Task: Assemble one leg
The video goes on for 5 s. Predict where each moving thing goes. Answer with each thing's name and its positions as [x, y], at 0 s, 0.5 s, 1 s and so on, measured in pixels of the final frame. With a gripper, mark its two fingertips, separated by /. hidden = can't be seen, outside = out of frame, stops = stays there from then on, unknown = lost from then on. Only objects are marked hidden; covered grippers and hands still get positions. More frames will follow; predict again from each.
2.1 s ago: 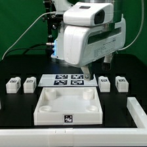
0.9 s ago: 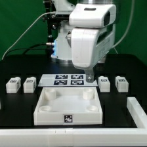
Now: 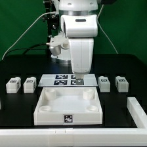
white square tabletop: [68, 106] [68, 106] [68, 106] [69, 106] [70, 108] [76, 109] [90, 113] [100, 116] [101, 116] stops
gripper: [78, 83]/[76, 73] [71, 90]/[70, 80] [69, 99]/[69, 88] [69, 95]/[69, 91] [69, 94]/[69, 93] [70, 94]/[70, 93] [91, 100]/[91, 99] [98, 101]/[98, 100] [98, 102]/[97, 99] [98, 106]/[96, 95] [98, 107]/[96, 95]

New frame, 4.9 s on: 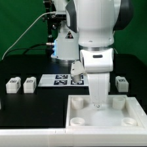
gripper: [98, 107]/[96, 95] [97, 104]/[97, 92] [109, 89]/[117, 80] [119, 86]/[138, 81] [119, 84]/[140, 80] [120, 80]/[141, 77] [119, 81]/[140, 79] [116, 81]/[136, 80] [116, 83]/[136, 83] [122, 83]/[131, 83] [122, 83]/[131, 83]

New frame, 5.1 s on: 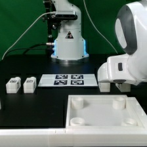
white tagged table leg: [123, 84] [121, 77] [123, 57] [125, 56] [126, 62] [126, 65] [129, 69] [135, 85] [134, 95] [133, 99] [132, 102]
gripper: [122, 83]/[131, 83] [119, 73]/[128, 73] [120, 45]/[131, 44] [120, 42]/[131, 41] [119, 50]/[130, 49] [120, 50]/[132, 49] [121, 57]/[133, 56] [127, 71]/[139, 69] [124, 80]/[137, 78] [123, 83]/[136, 81] [123, 89]/[136, 86]

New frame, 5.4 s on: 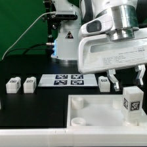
gripper: [123, 90]/[136, 88] [131, 92]/[142, 90] [124, 93]/[146, 90] [121, 94]/outside [121, 93]/outside [118, 83]/[146, 78] [120, 90]/outside [121, 99]/outside [126, 99]/[140, 96] [125, 99]/[140, 97] [125, 97]/[138, 100]

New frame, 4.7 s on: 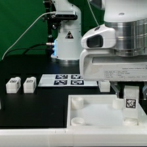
white tagged table leg: [131, 105] [130, 105] [132, 106] [134, 106] [134, 106] [134, 106] [132, 106] [131, 107] [132, 108] stops
gripper: [124, 98]/[139, 98] [124, 99]/[135, 103] [131, 98]/[136, 104] [127, 95]/[141, 108] [122, 95]/outside [121, 101]/outside [128, 100]/[142, 102] [130, 99]/[139, 104] [132, 101]/[139, 108] [128, 97]/outside [123, 100]/outside

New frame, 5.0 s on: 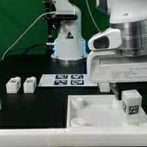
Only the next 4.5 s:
gripper: [123, 100]/outside [116, 106]/[145, 99] [123, 103]/[139, 102] [125, 102]/[138, 104] [132, 101]/[137, 107] [125, 97]/[146, 105] [118, 99]/outside [120, 101]/[143, 98] [123, 99]/[137, 100] [133, 98]/[138, 104]

